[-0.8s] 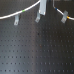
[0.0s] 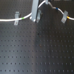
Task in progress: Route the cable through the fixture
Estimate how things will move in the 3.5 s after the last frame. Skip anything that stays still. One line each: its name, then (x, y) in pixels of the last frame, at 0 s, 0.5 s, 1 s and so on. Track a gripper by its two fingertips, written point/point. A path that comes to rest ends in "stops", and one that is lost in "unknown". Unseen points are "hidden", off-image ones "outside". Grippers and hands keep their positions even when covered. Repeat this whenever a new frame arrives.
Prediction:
white cable with colored bands: (36, 10) (36, 10) (36, 9) (35, 8) (35, 6) (36, 10) (37, 11) (37, 10)
robot gripper: (47, 4)/(46, 3) (44, 8)/(44, 6) (42, 9)/(41, 6) (39, 8)/(39, 6) (37, 9)/(37, 7) (35, 11)/(35, 8) (36, 11)/(36, 9) (37, 11)/(36, 9)

